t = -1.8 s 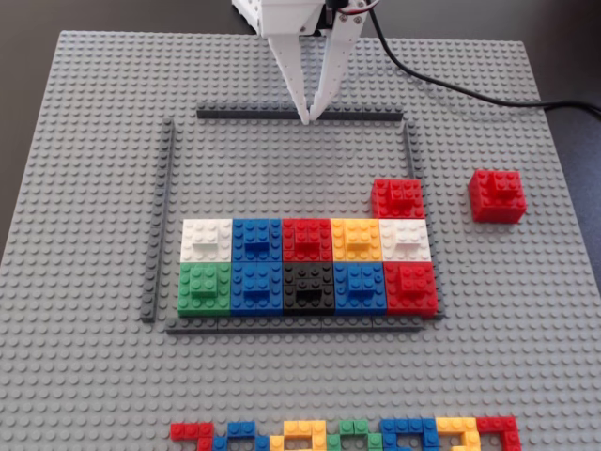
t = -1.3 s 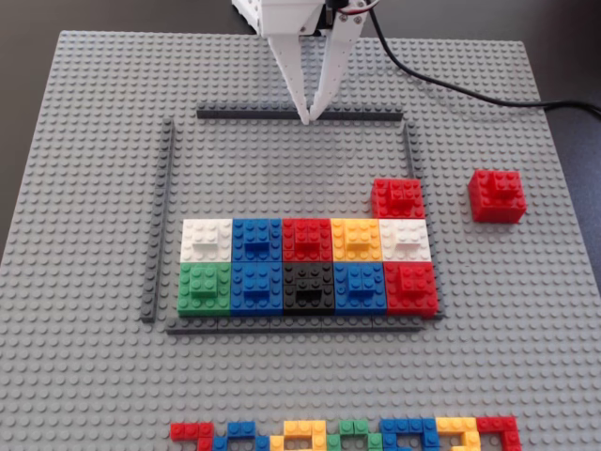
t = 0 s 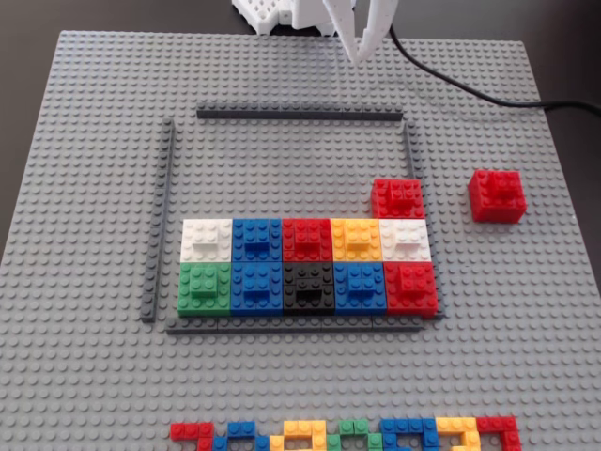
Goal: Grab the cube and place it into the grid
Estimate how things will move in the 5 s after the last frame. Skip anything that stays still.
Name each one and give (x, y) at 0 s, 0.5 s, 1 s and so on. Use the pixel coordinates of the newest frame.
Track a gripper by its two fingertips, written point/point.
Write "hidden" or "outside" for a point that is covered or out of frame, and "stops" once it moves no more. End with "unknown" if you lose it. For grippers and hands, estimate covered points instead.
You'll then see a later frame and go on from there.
white robot gripper: (355, 65)/(361, 60) (408, 90)/(416, 84) (461, 115)/(471, 107) (515, 140)/(527, 131) (507, 155)/(541, 150) (499, 169)/(555, 169) (491, 184)/(569, 188) (486, 184)/(560, 190) (489, 182)/(559, 187) (491, 181)/(547, 185) (493, 185)/(531, 185)

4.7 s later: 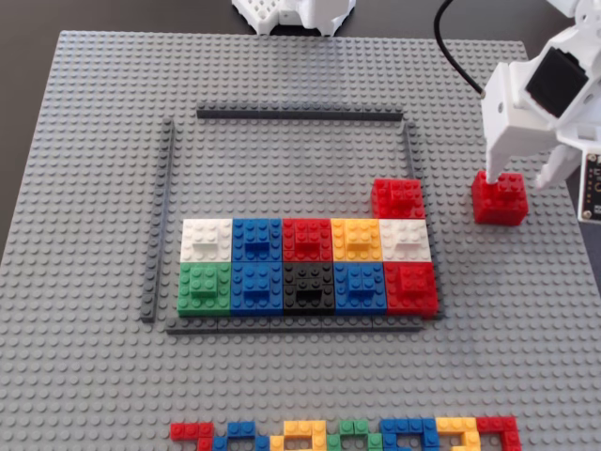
red lego cube: (500, 198) (502, 200) (494, 163) (485, 126) (436, 73) (365, 66) (340, 128) (342, 167) (344, 194) (348, 201) (352, 200)
white robot gripper: (491, 182)/(539, 185) (495, 186)/(525, 185) (485, 148)/(517, 145) (476, 110)/(510, 106) (423, 54)/(459, 47) (348, 46)/(385, 41) (325, 112)/(360, 108) (328, 153)/(361, 149) (331, 183)/(363, 179) (334, 192)/(366, 188) (338, 192)/(370, 188)

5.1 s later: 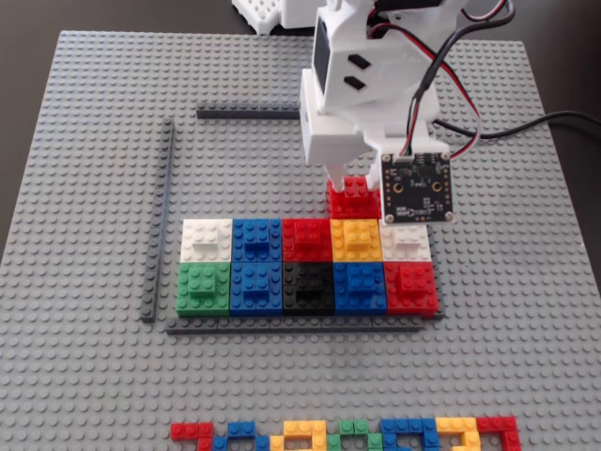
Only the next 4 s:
white robot gripper: (339, 192)/(371, 188) (338, 194)/(374, 190) (333, 197)/(376, 193) (333, 186)/(366, 182) (347, 158)/(357, 154) (387, 30)/(394, 24) outside (314, 76)/(322, 72) (310, 126)/(317, 122)

